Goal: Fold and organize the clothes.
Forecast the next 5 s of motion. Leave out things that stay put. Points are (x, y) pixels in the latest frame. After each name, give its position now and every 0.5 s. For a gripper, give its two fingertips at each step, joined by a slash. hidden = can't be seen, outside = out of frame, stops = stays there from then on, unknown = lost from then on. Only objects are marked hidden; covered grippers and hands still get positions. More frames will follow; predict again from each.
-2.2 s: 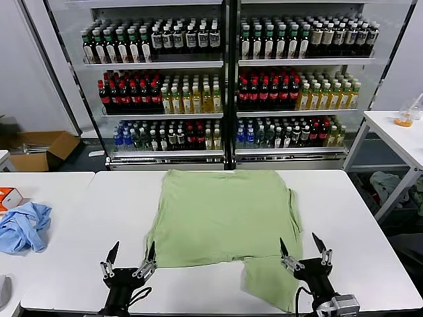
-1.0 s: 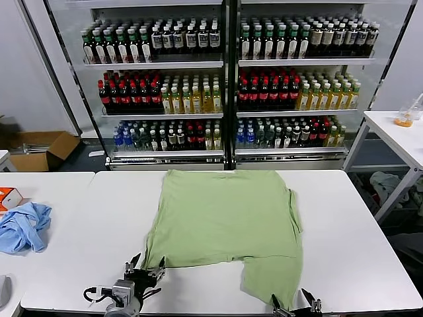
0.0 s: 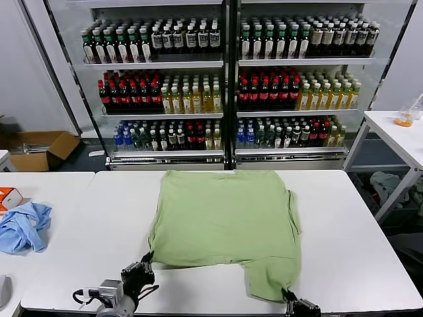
light green shirt: (229, 225) (229, 219) (228, 211) (229, 204) (228, 203) (227, 202) (228, 203) (229, 206) (231, 209) (231, 225) (231, 242)
robot's left gripper: (152, 248)/(154, 248) (155, 231)/(156, 231) (158, 216)/(160, 216) (164, 204)/(165, 204) (163, 205)/(169, 205) (150, 214)/(171, 214) (158, 218)/(173, 218) (169, 221)/(170, 221) (172, 232)/(173, 232) (165, 257)/(167, 257) (161, 280)/(162, 280)
robot's right gripper: (287, 276)/(285, 276) (295, 245)/(293, 245) (299, 214)/(298, 215) (295, 199)/(293, 200) (295, 200)/(285, 203) (305, 219)/(281, 224) (296, 228)/(282, 230) (290, 233)/(288, 233) (294, 241)/(292, 241) (304, 257)/(302, 258) (308, 278)/(304, 280)

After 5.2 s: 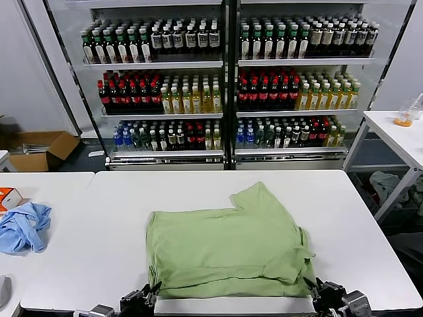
light green shirt: (231, 248) (233, 250) (233, 250) (233, 250) (233, 250) (232, 250) (231, 250) (232, 250) (232, 251) (232, 257) (234, 263)
robot's left gripper: (156, 279)/(162, 280) (137, 255)/(160, 259) (130, 231)/(157, 233) (140, 216)/(164, 217) (146, 212)/(168, 212) (148, 213)/(167, 214) (158, 215)/(164, 215) (158, 211)/(160, 210) (155, 209)/(156, 208) (155, 223)/(156, 223) (154, 242)/(156, 242)
robot's right gripper: (312, 272)/(302, 276) (321, 240)/(295, 250) (305, 207)/(280, 212) (285, 191)/(263, 195) (275, 188)/(255, 190) (268, 194)/(254, 195) (261, 196)/(259, 196) (264, 192)/(262, 192) (275, 193)/(273, 194) (289, 215)/(287, 215) (296, 237)/(294, 237)

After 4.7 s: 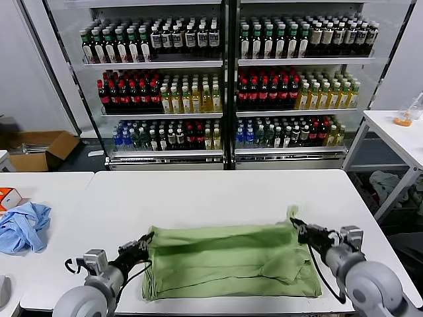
light green shirt: (233, 260) (235, 265) (234, 266) (234, 266) (234, 266) (229, 266) (195, 263) (147, 260) (169, 260) (181, 261) (182, 262)
robot's left gripper: (154, 233)/(155, 233) (151, 243)/(158, 244) (138, 247)/(162, 247) (134, 260)/(163, 258) (142, 265)/(161, 263) (148, 264)/(151, 264) (115, 254)/(117, 254) (70, 234)/(72, 233) (136, 220)/(137, 219) (186, 232)/(187, 231) (204, 242)/(213, 242)
robot's right gripper: (294, 227)/(292, 228) (297, 240)/(289, 241) (304, 244)/(281, 248) (303, 243)/(277, 248) (304, 240)/(278, 246) (304, 237)/(277, 243) (306, 233)/(279, 239) (306, 233)/(279, 239) (306, 234)/(279, 239) (305, 232)/(279, 238) (304, 230)/(278, 236)

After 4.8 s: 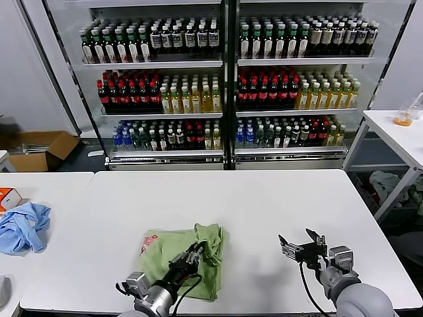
light green shirt: (182, 262) (182, 262) (182, 262) (182, 262) (184, 262) (185, 262) (155, 256) (151, 246) (147, 236) (179, 234) (216, 235)
robot's left gripper: (201, 239)/(205, 239) (192, 240)/(210, 240) (137, 236)/(162, 234) (138, 252)/(162, 248) (152, 254)/(162, 251) (157, 249)/(158, 249) (131, 235)/(132, 234) (82, 204)/(84, 203) (159, 217)/(161, 217) (216, 227)/(218, 227) (253, 223)/(255, 222)
robot's right gripper: (305, 231)/(279, 237) (304, 229)/(278, 234) (306, 228)/(280, 233) (309, 227)/(282, 232) (310, 227)/(283, 232) (312, 226)/(285, 232) (311, 224)/(284, 229) (307, 224)/(280, 229) (309, 223)/(283, 228) (310, 220)/(283, 225) (311, 216)/(285, 221)

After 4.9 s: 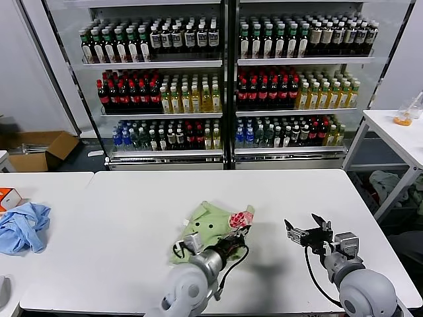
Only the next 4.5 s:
light green shirt: (212, 234) (229, 238) (229, 238) (229, 238) (230, 236) (235, 232) (242, 226) (249, 221) stops
robot's left gripper: (248, 226)/(250, 225) (252, 210)/(262, 208) (194, 198)/(215, 194) (146, 204)/(170, 199) (132, 210)/(157, 205) (127, 212)/(153, 207) (129, 211)/(154, 206) (123, 210)/(151, 207) (123, 213)/(152, 211) (125, 214)/(155, 212)
robot's right gripper: (311, 216)/(285, 221) (310, 214)/(283, 219) (292, 222)/(268, 224) (273, 221)/(252, 221) (259, 214)/(251, 214) (265, 206)/(263, 206) (274, 196)/(270, 196) (291, 182)/(272, 186) (316, 192)/(289, 197) (331, 204)/(302, 207)

